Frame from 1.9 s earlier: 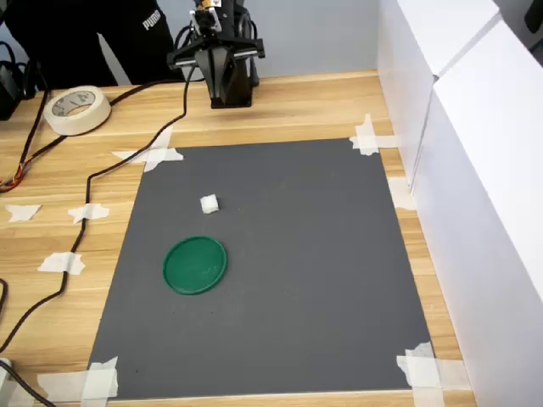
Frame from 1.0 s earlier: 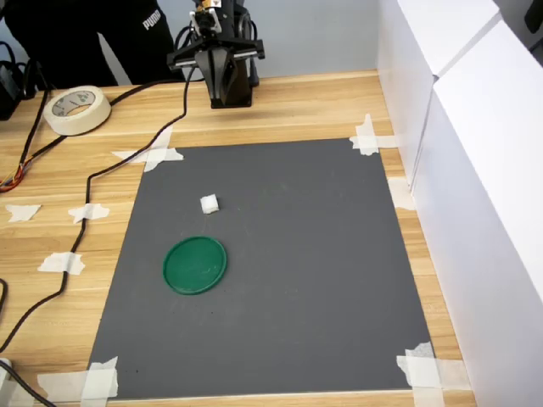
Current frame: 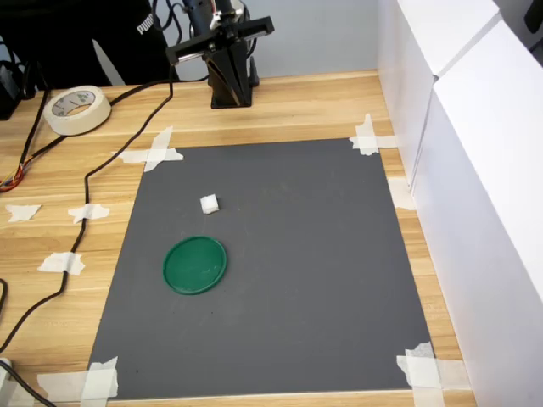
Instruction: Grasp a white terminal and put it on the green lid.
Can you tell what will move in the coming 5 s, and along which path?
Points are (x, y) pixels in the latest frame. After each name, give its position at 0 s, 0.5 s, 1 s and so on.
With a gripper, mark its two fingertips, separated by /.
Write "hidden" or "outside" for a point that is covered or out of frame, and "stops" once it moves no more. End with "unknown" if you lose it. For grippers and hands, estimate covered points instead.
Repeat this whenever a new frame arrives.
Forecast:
gripper: (243, 104)/(243, 104) (242, 112)/(242, 112) (233, 118)/(210, 133) (233, 121)/(195, 141) (217, 152)/(177, 167) (230, 162)/(196, 184) (232, 172)/(198, 194) (231, 172)/(196, 192) (213, 176)/(175, 195) (220, 177)/(183, 198) (214, 186)/(177, 205)

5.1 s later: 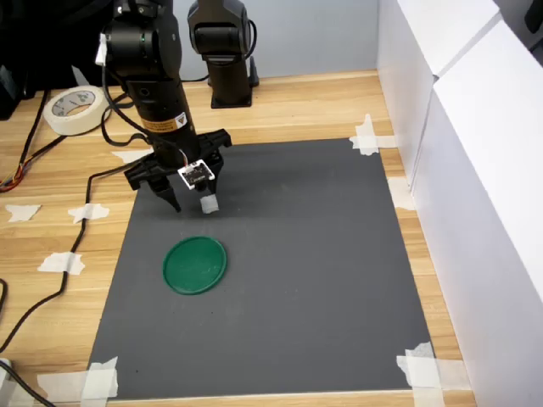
white terminal block: (210, 203) (210, 203) (210, 203) (210, 203) (210, 203) (210, 203) (208, 201) (200, 202) (181, 233) (187, 257) (192, 256)
gripper: (214, 188)/(176, 207) (214, 189)/(177, 208) (221, 185)/(185, 206) (222, 188)/(188, 210) (222, 187)/(190, 211) (223, 188)/(191, 212) (216, 195)/(200, 207) (204, 186)/(186, 197) (185, 222)/(165, 233) (195, 243)/(176, 254) (210, 227)/(165, 254)

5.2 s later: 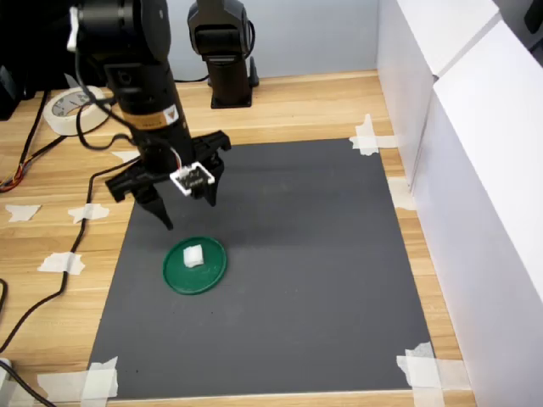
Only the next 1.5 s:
gripper: (211, 202)/(166, 227) (205, 137)/(194, 140) (206, 109)/(206, 109) (216, 106)/(216, 106)

